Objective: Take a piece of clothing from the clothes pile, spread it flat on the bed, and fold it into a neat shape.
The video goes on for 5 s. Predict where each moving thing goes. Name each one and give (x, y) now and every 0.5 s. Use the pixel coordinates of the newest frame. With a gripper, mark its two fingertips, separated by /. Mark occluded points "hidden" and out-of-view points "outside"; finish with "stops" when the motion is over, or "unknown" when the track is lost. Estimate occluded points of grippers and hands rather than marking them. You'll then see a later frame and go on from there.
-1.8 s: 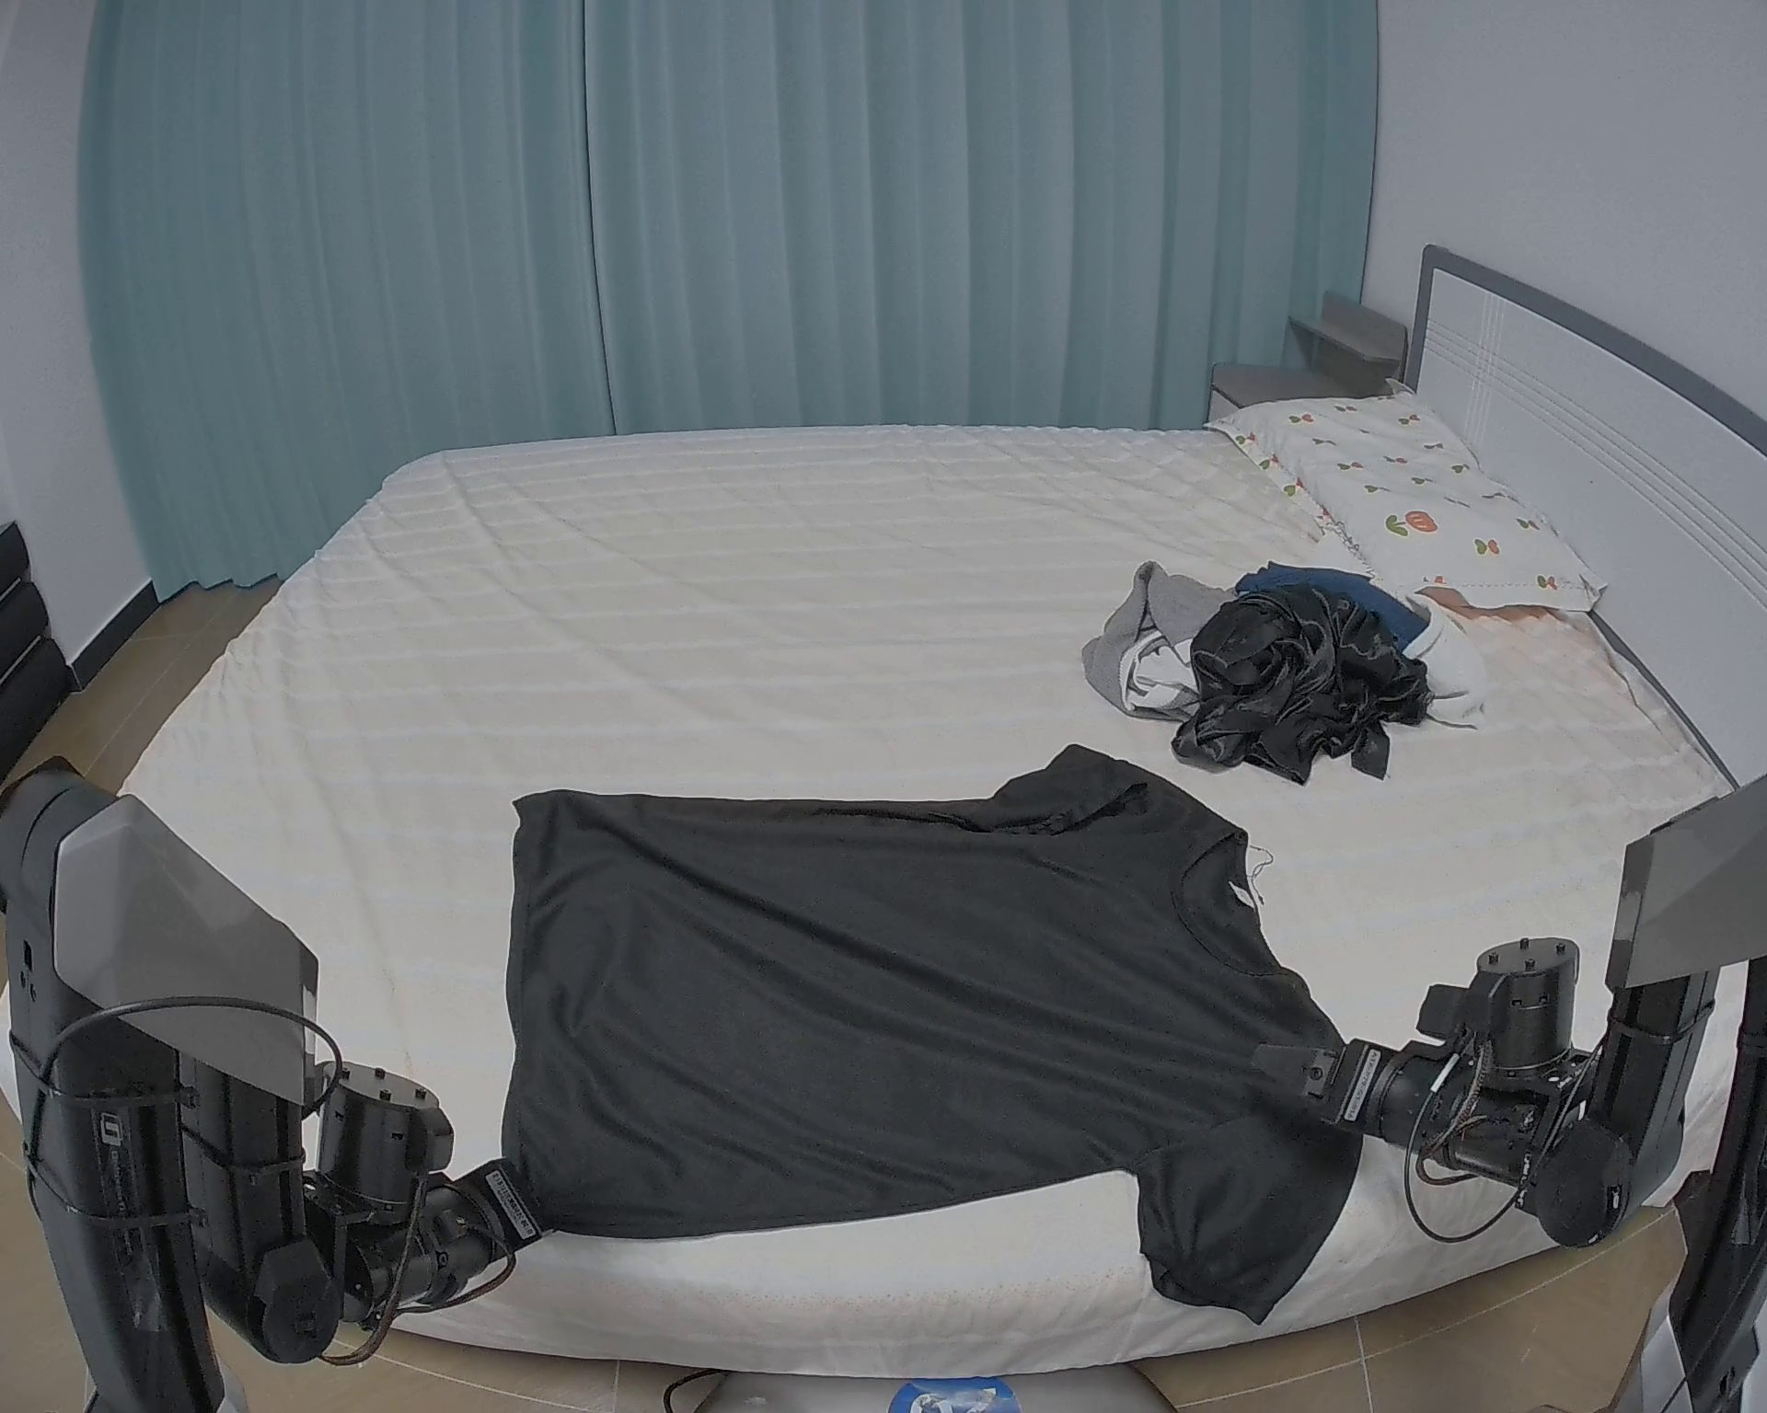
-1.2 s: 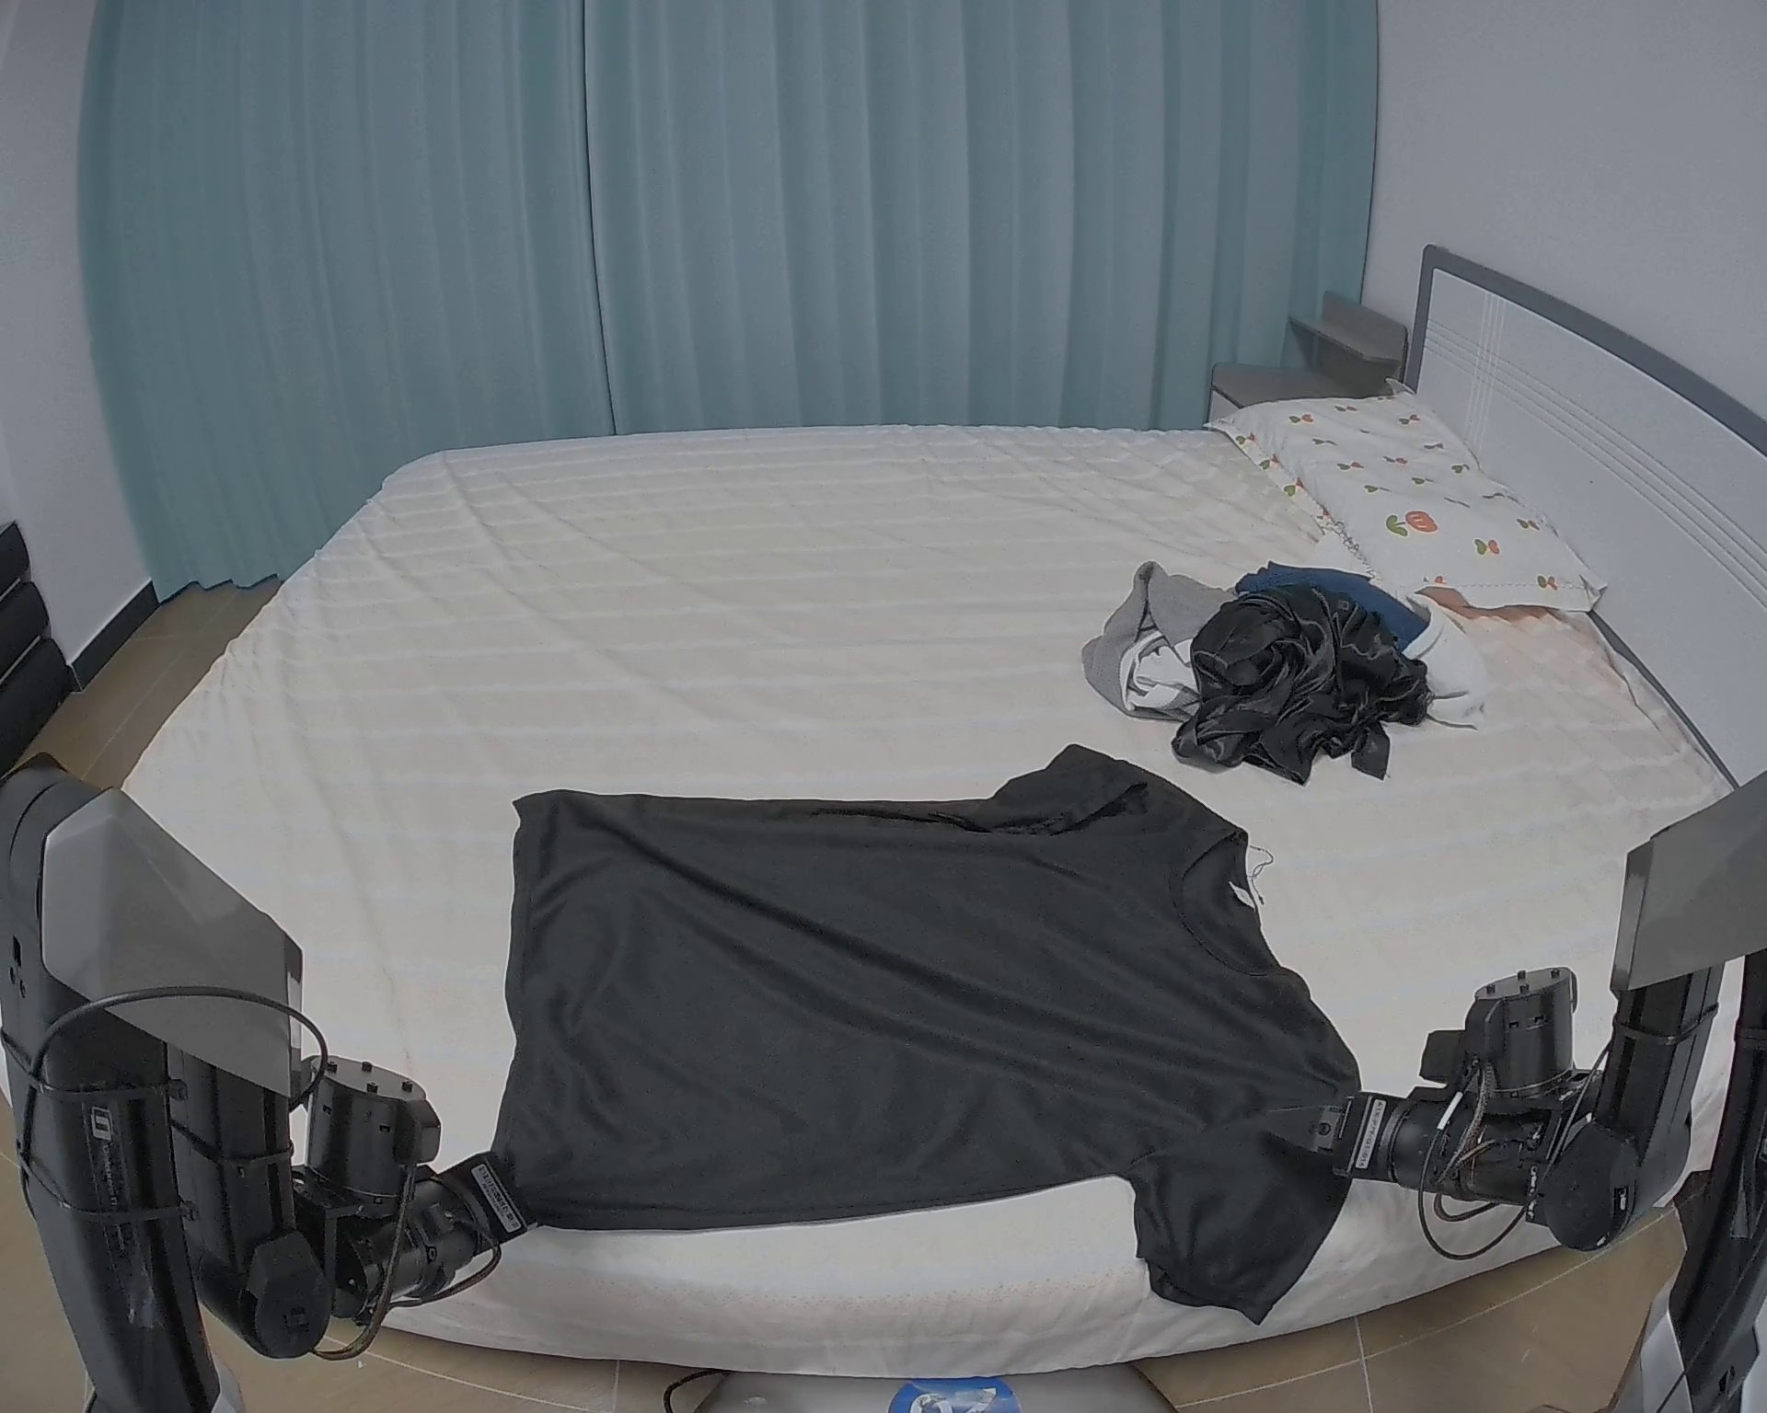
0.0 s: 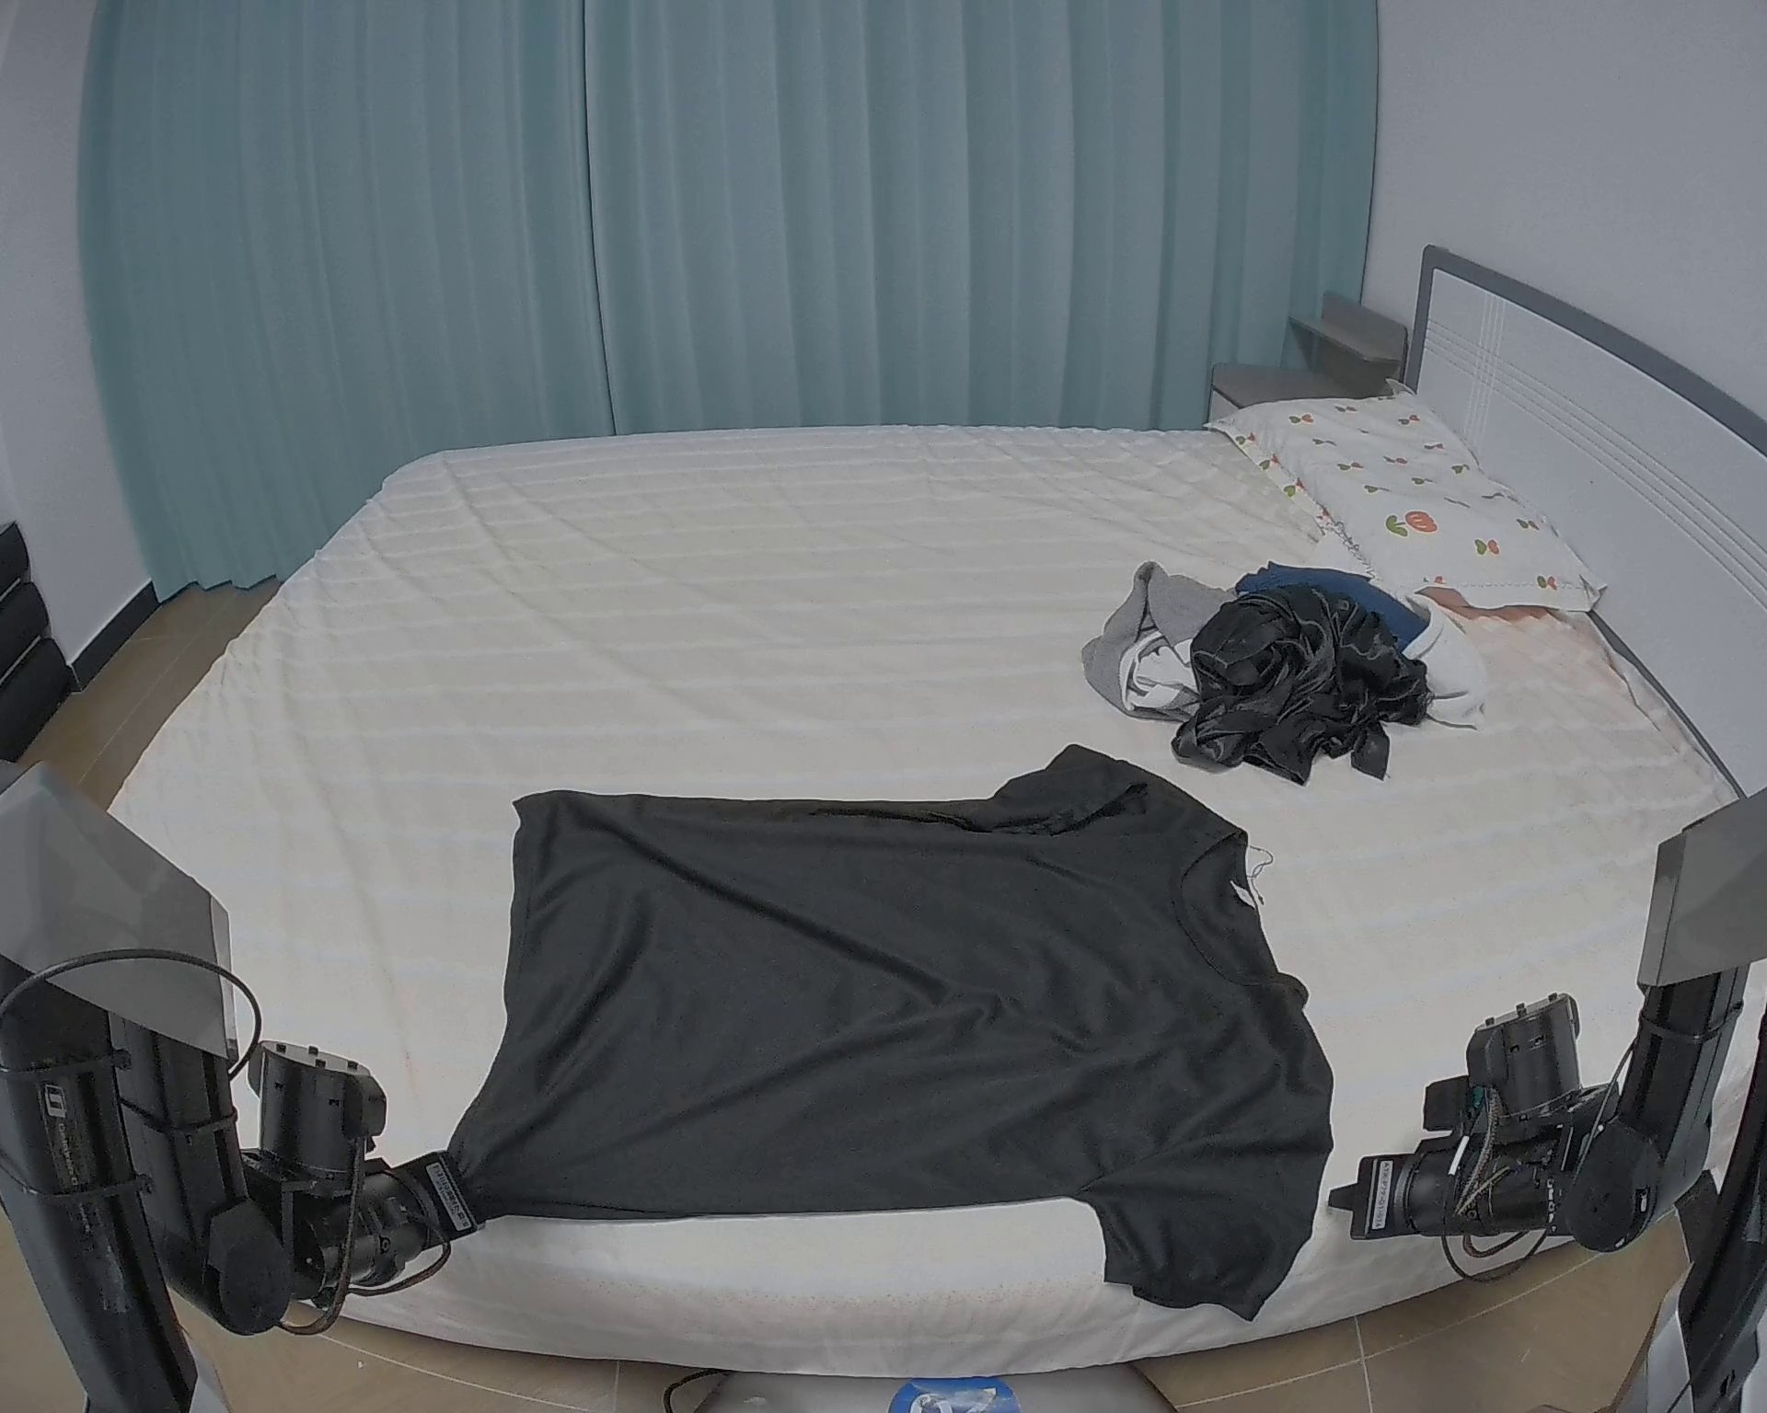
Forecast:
black T-shirt: (906, 1010) (904, 1012) (903, 1013) (899, 1018) (894, 1029) (888, 1044) (886, 1046) (886, 1046) (886, 1046) (886, 1062) (886, 1090)
robot's left gripper: (448, 1196)/(453, 1194) (447, 1195)/(452, 1193) (452, 1198)/(457, 1196) (450, 1197)/(455, 1195) (425, 1216)/(431, 1215) (408, 1239)/(415, 1238) (359, 1233)/(469, 1211) (394, 1188)/(483, 1137) (421, 1168)/(489, 1092) stops
robot's right gripper: (1335, 1189)/(1340, 1189) (1268, 1175)/(1357, 1179) (1243, 1122)/(1324, 1140) (1299, 1178)/(1304, 1179) (1322, 1207)/(1327, 1207) (1312, 1231)/(1317, 1231) (1276, 1188)/(1367, 1180) (1246, 912)/(1330, 952) (1152, 743)/(1230, 810) (1075, 773)/(1149, 844) (1031, 783)/(1105, 850)

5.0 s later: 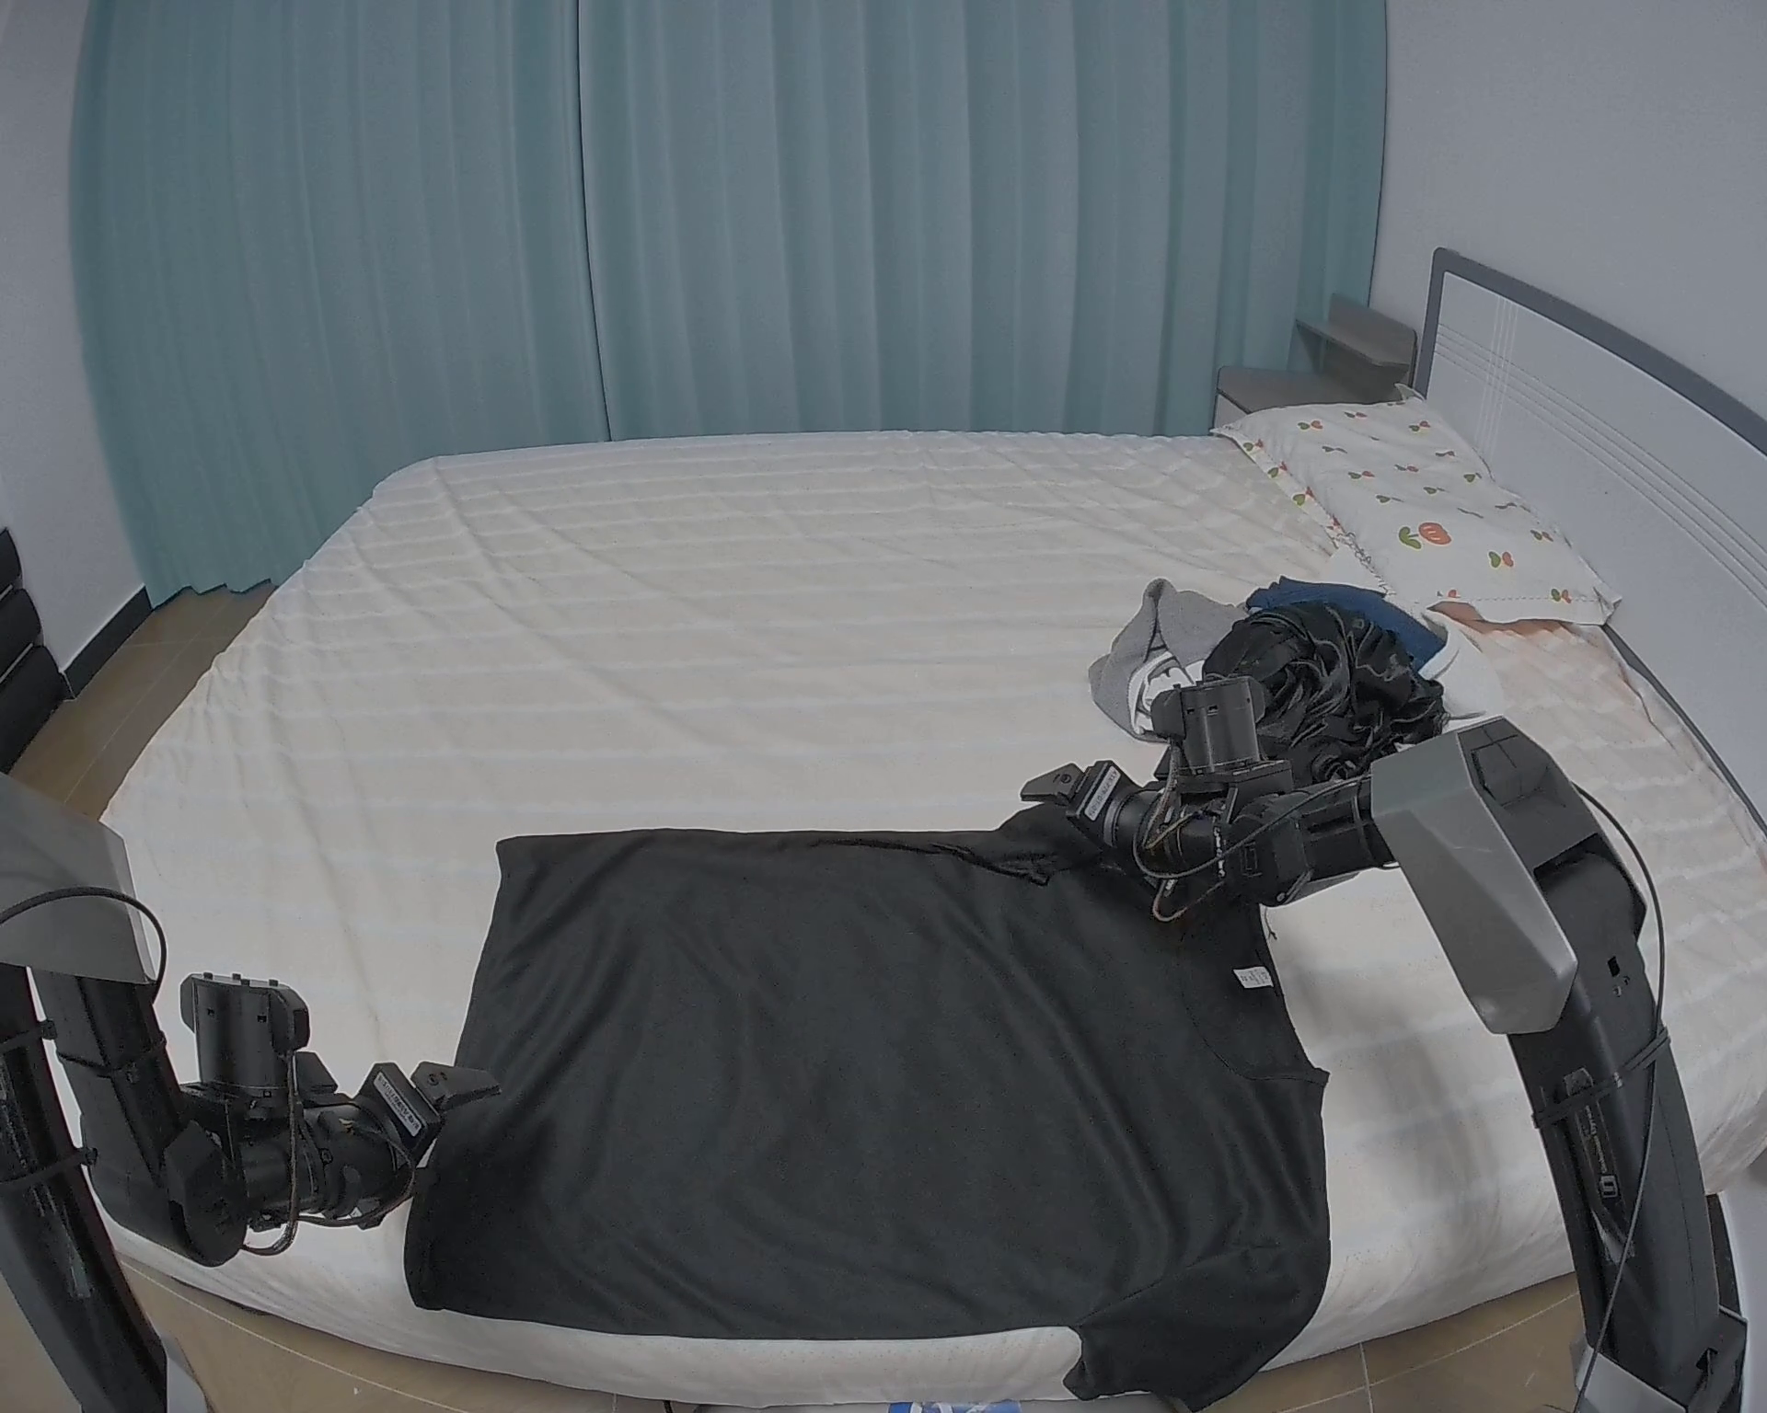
robot's left gripper: (433, 1170)/(492, 1083) (432, 1173)/(492, 1087) (432, 1177)/(492, 1090) (433, 1180)/(493, 1093) (434, 1181)/(495, 1096) (435, 1183)/(496, 1098) (435, 1183)/(496, 1098) (435, 1184)/(496, 1099) (435, 1183)/(496, 1098) (408, 1114)/(469, 1026) (423, 914)/(482, 824)
robot's right gripper: (1031, 783)/(1105, 850) (995, 746)/(1063, 808) (1006, 653)/(1069, 701) (1004, 637)/(1075, 673) (988, 746)/(1067, 774) (1064, 723)/(1142, 758) (1162, 721)/(1233, 762) (1145, 775)/(1216, 813) (1180, 810)/(1184, 812) (1200, 798)/(1204, 800) (1208, 800)/(1212, 803)

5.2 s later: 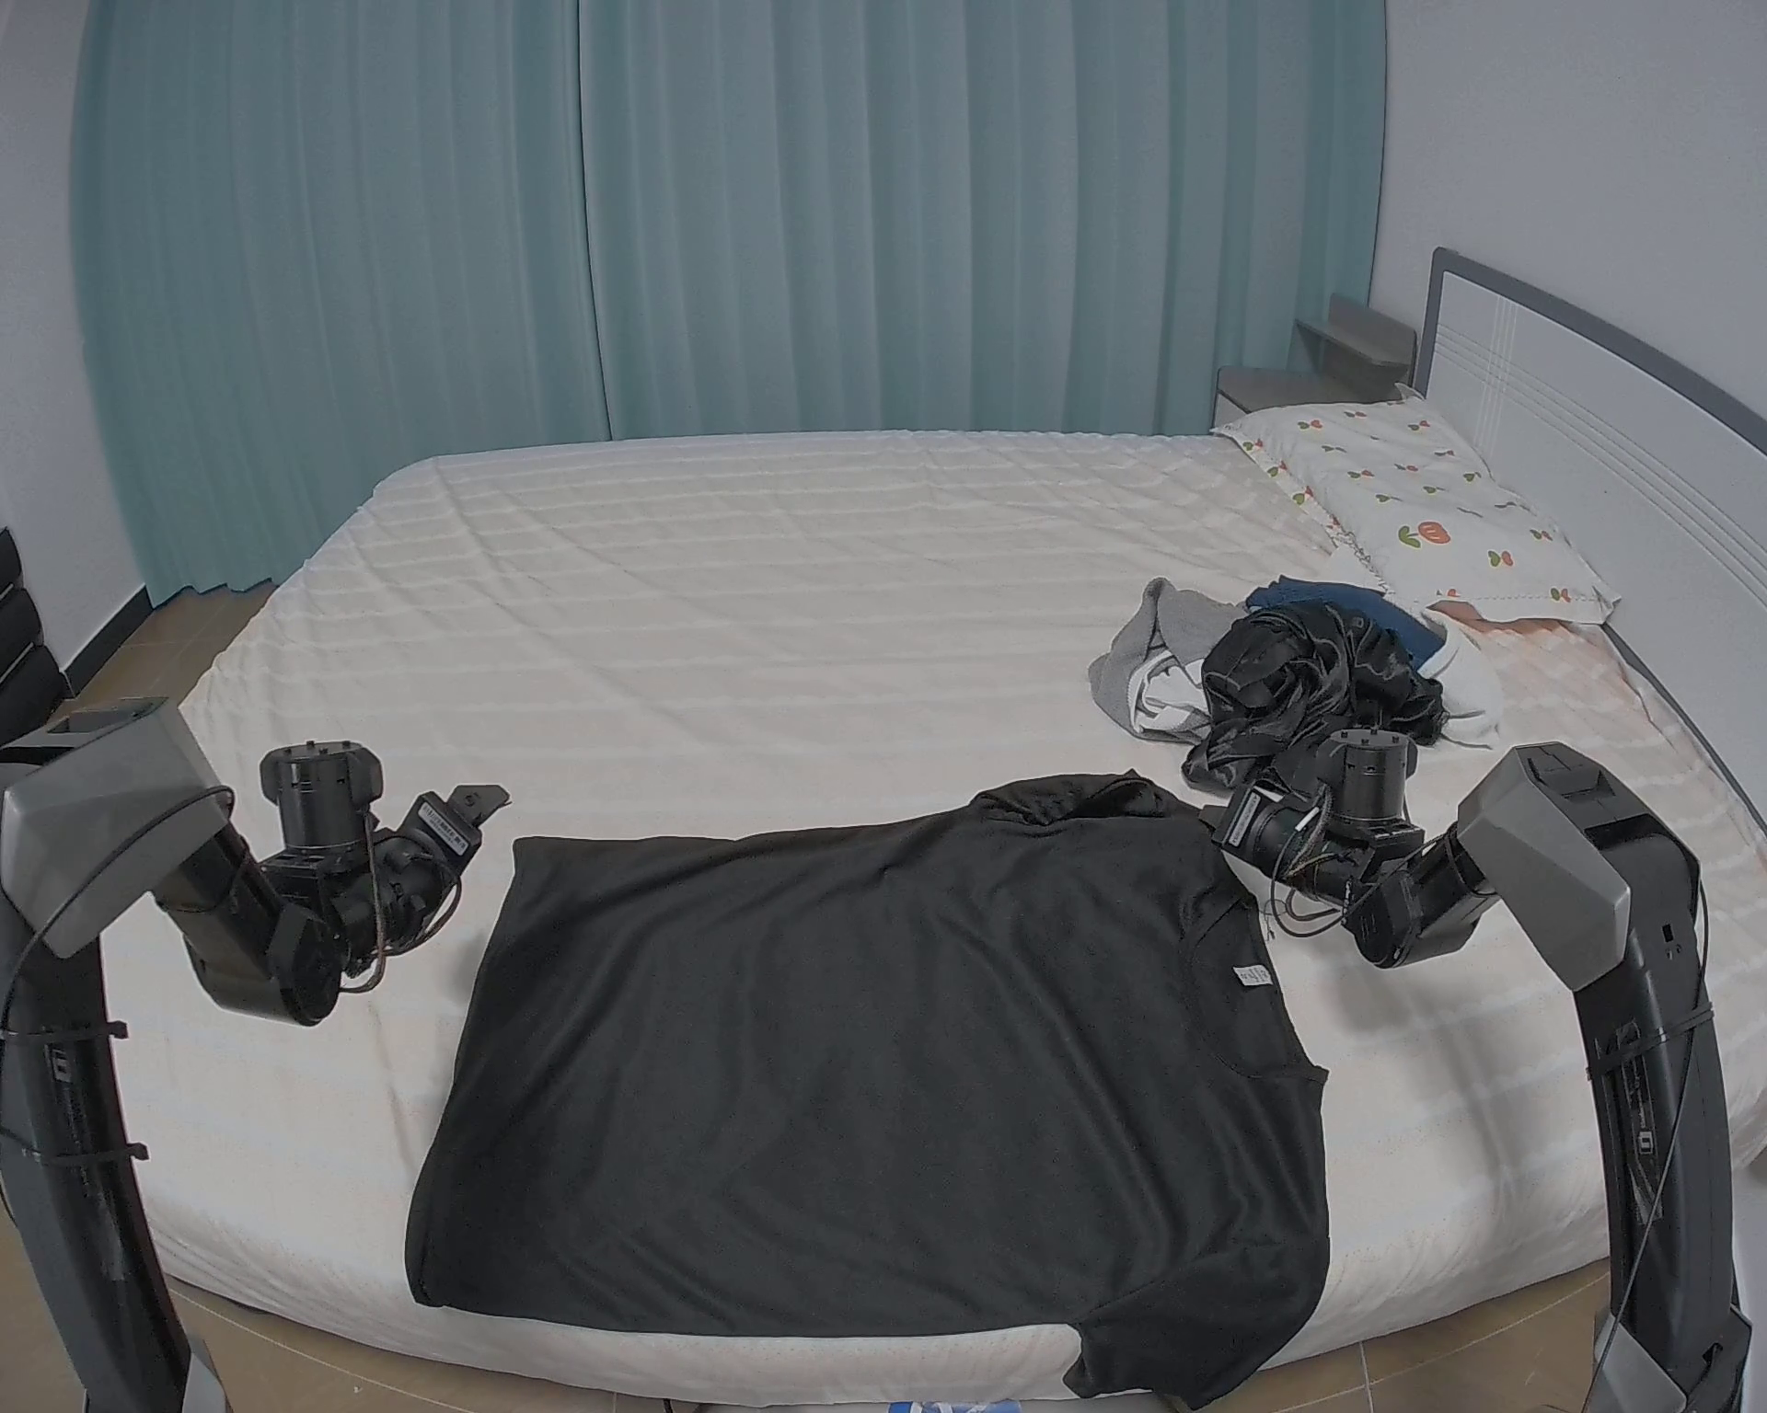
black T-shirt: (889, 1087) (889, 1087) (889, 1087) (888, 1082) (886, 1076) (886, 1082) (886, 1082) (885, 1065) (885, 1033) (886, 1002) (886, 1002)
robot's left gripper: (453, 881)/(511, 796) (495, 888)/(556, 813) (518, 852)/(521, 848) (484, 800)/(487, 796) (490, 816)/(493, 812) (478, 841)/(510, 801) (440, 877)/(498, 799) (404, 982)/(463, 898) (407, 1103)/(470, 1022) (430, 1171)/(508, 1116) (440, 1184)/(522, 1148)
robot's right gripper: (1210, 804)/(1214, 806) (1205, 808)/(1209, 810) (1209, 797)/(1213, 799) (1229, 745)/(1232, 747) (1219, 765)/(1222, 767) (1189, 752)/(1237, 782) (1212, 766)/(1278, 811) (1271, 873)/(1340, 923) (1305, 979)/(1368, 1033) (1293, 1015)/(1357, 1067) (1277, 1021)/(1342, 1070)

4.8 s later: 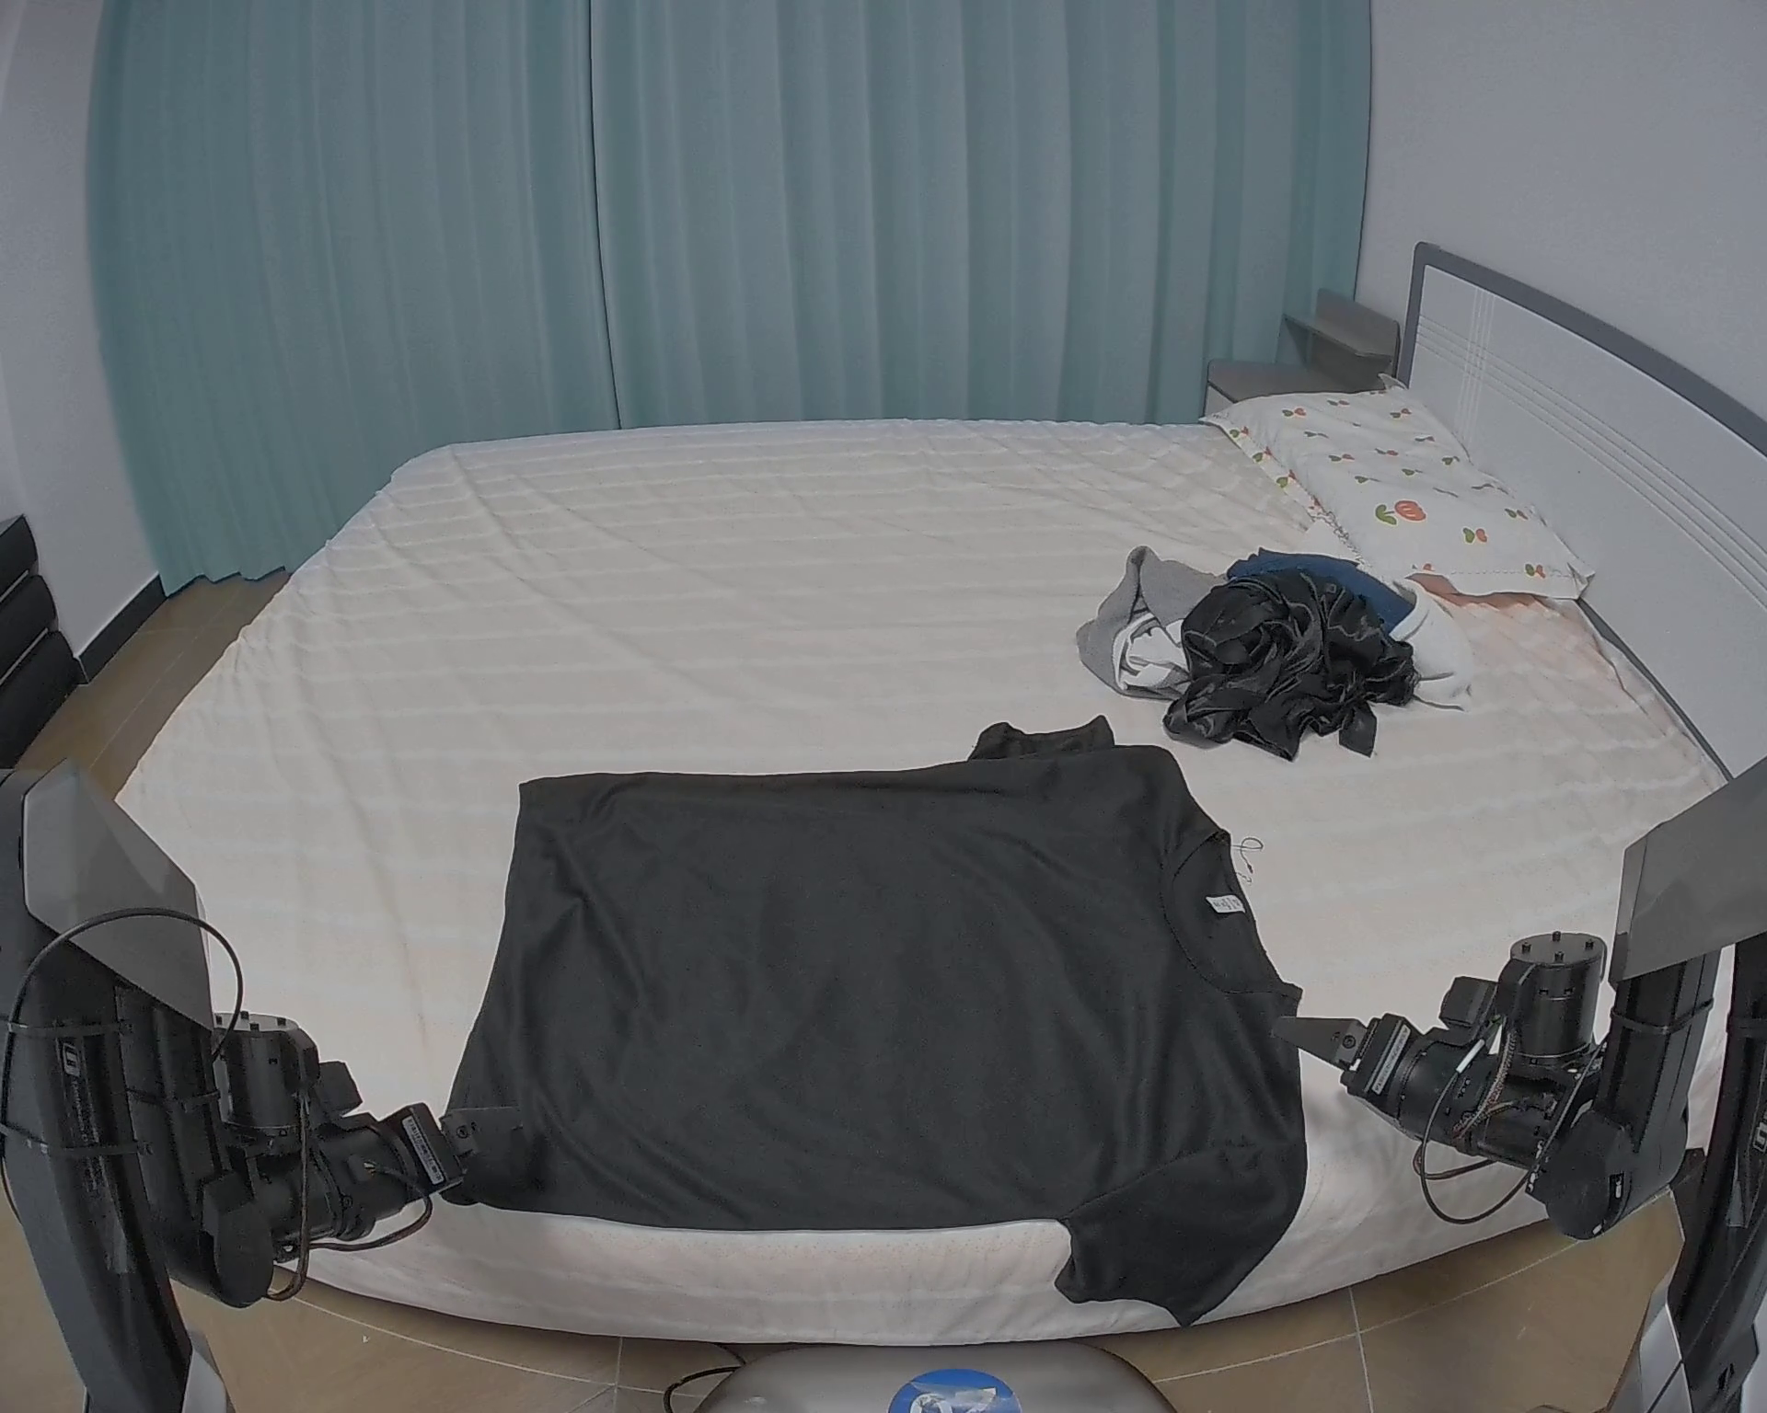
robot's left gripper: (429, 1164)/(513, 1124) (446, 1187)/(527, 1152) (470, 1168)/(502, 1155) (470, 1154)/(475, 1152) stops
robot's right gripper: (1281, 1018)/(1346, 1068) (1278, 1021)/(1342, 1071) (1277, 1026)/(1342, 1075) (1269, 1048)/(1333, 1094) (1248, 1073)/(1317, 1108) (1269, 1054)/(1278, 1059) (1264, 990)/(1268, 992) (1241, 948)/(1307, 987) (1273, 1025)/(1333, 1060) (1235, 1099)/(1300, 1123) (1217, 1107)/(1283, 1128)

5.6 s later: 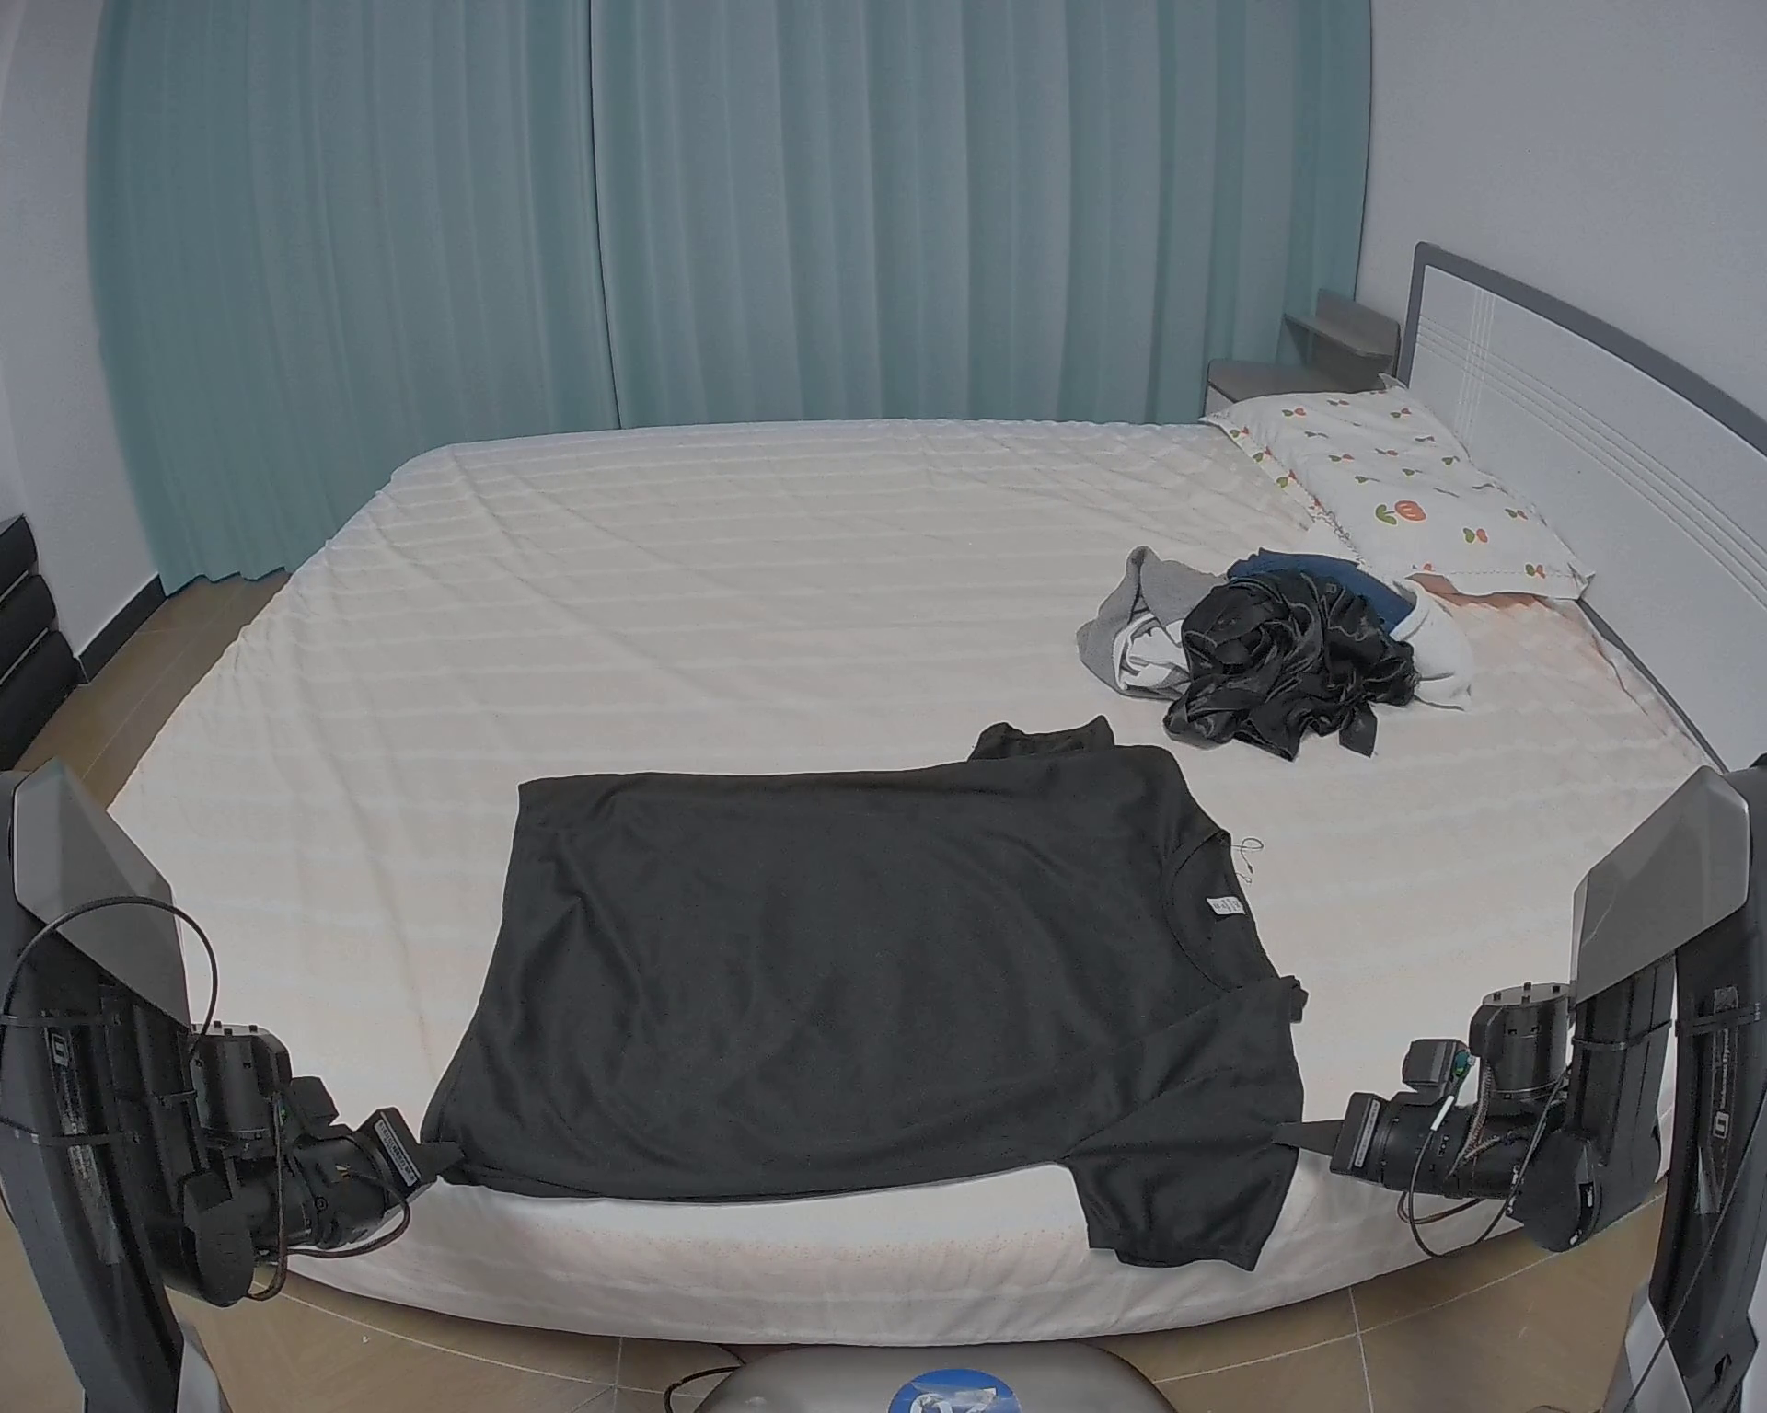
black T-shirt: (889, 985) (888, 997) (887, 1009) (888, 1023) (894, 1041) (899, 1059) (904, 1025) (908, 987) (904, 980) stops
robot's left gripper: (452, 1153)/(456, 1150) (436, 1157)/(440, 1154) (414, 1173)/(419, 1171) (399, 1215)/(405, 1213) (391, 1253)/(397, 1253) (385, 1254)/(391, 1254) (374, 1148)/(379, 1146) (397, 1063)/(402, 1060) (419, 1022)/(424, 1018) (431, 1020)/(435, 1015) (442, 999)/(445, 993)
robot's right gripper: (1286, 1125)/(1290, 1126) (1321, 1154)/(1325, 1155) (1325, 1181)/(1329, 1182) (1340, 1215)/(1344, 1215) (1353, 1238)/(1358, 1238) (1361, 1214)/(1365, 1213) (1361, 1110)/(1365, 1110) (1345, 1022)/(1349, 1022) (1318, 981)/(1322, 982) (1290, 964)/(1294, 965) (1267, 955)/(1271, 956)

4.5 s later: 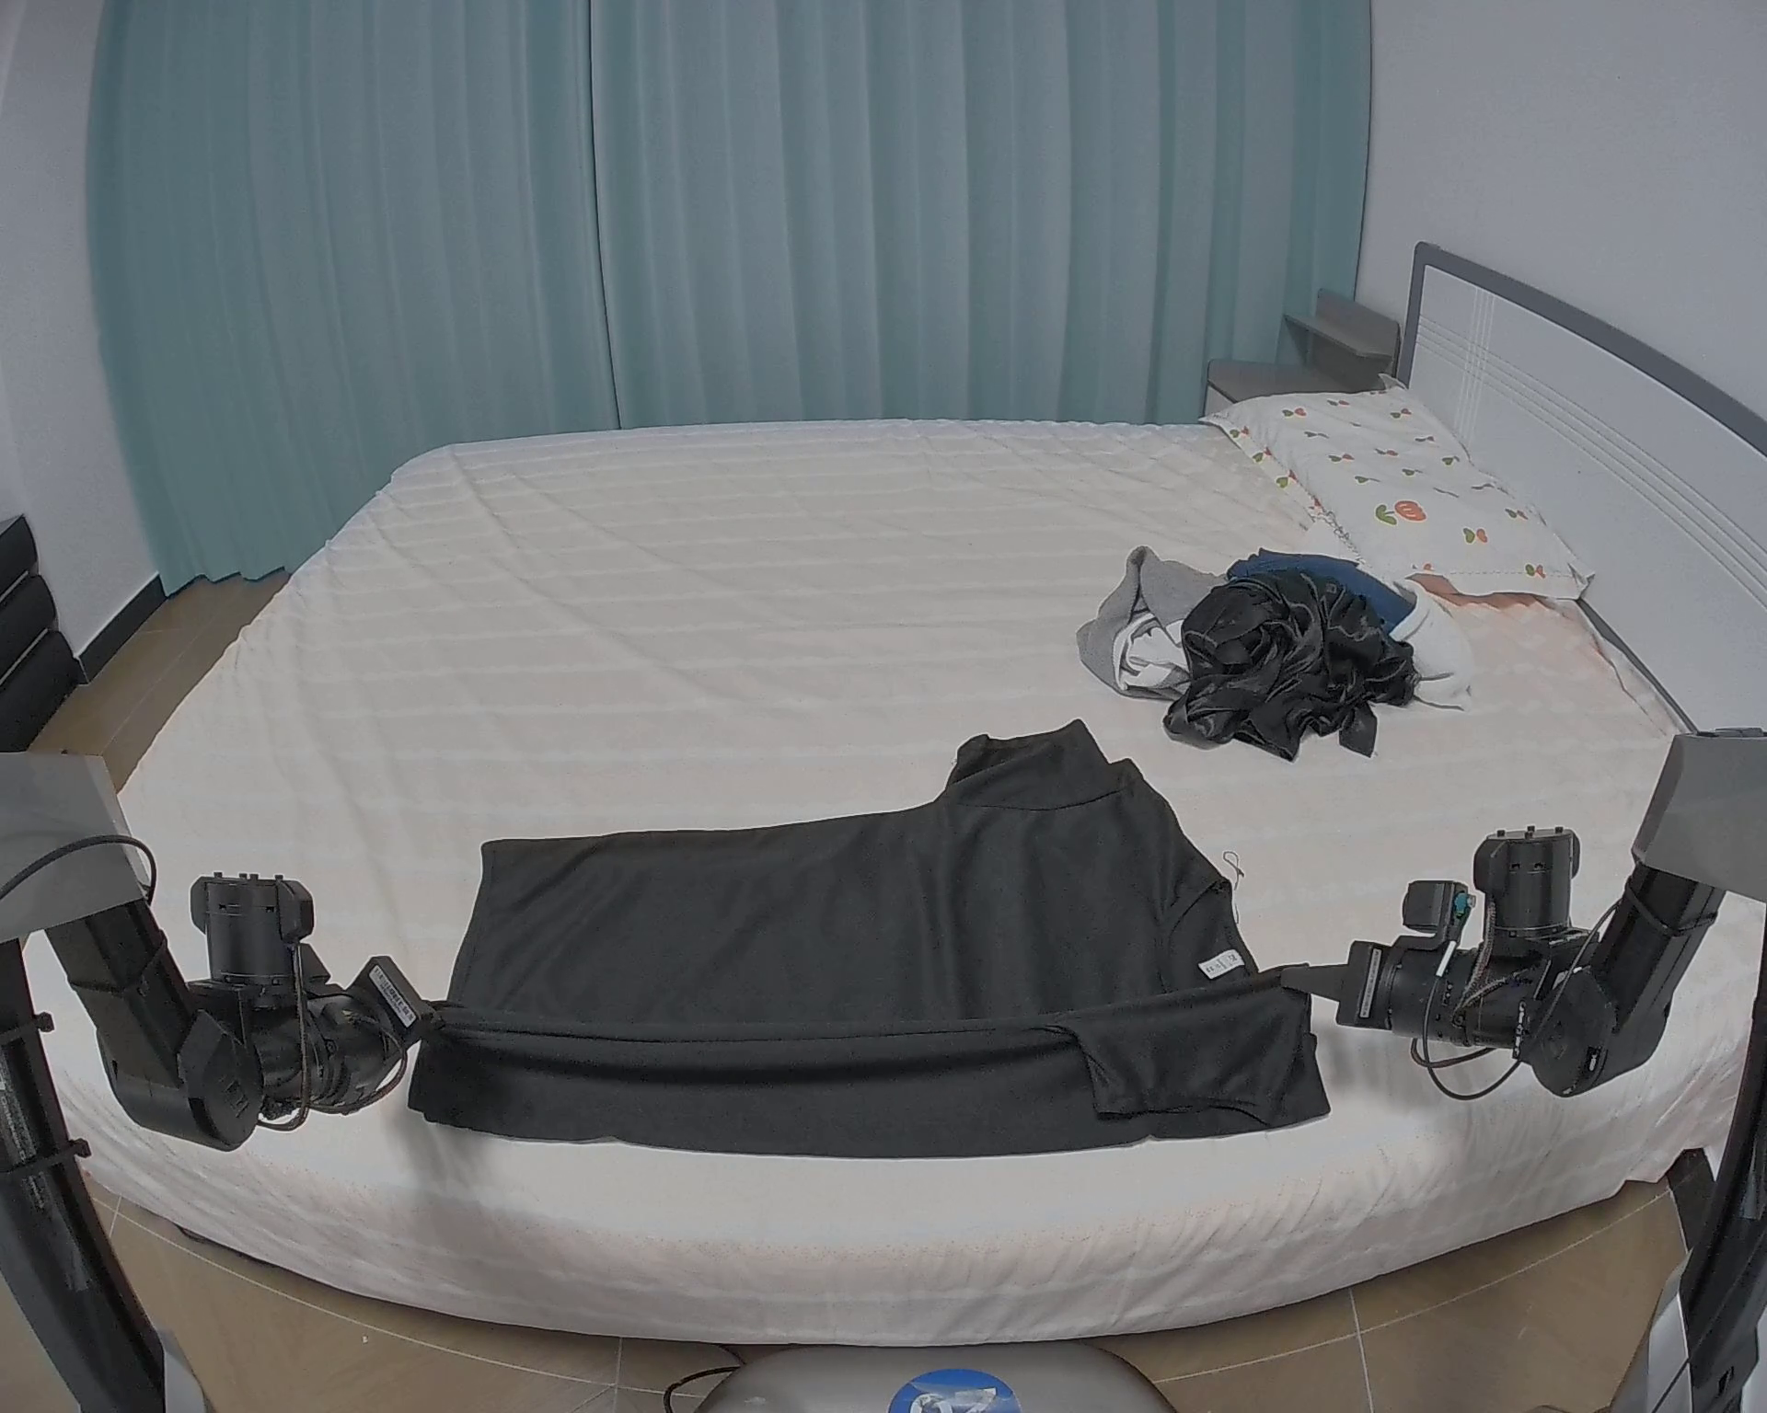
robot's left gripper: (431, 1020)/(435, 1015) (442, 999)/(445, 993) (434, 1022)/(469, 965) (420, 1022)/(465, 922) (445, 1009)/(505, 917) (451, 1028)/(518, 940) (441, 1044)/(517, 967) (467, 1009)/(471, 1005) (450, 983)/(454, 979) (456, 994)/(459, 989) (457, 999)/(461, 994)
robot's right gripper: (1290, 964)/(1294, 965) (1267, 955)/(1271, 956) (1255, 954)/(1272, 960) (1254, 896)/(1313, 948) (1268, 908)/(1321, 979) (1263, 931)/(1317, 1000) (1263, 936)/(1317, 1005) (1257, 943)/(1312, 1010) (1256, 944)/(1312, 1011) (1228, 937)/(1289, 994) (1201, 943)/(1270, 985)

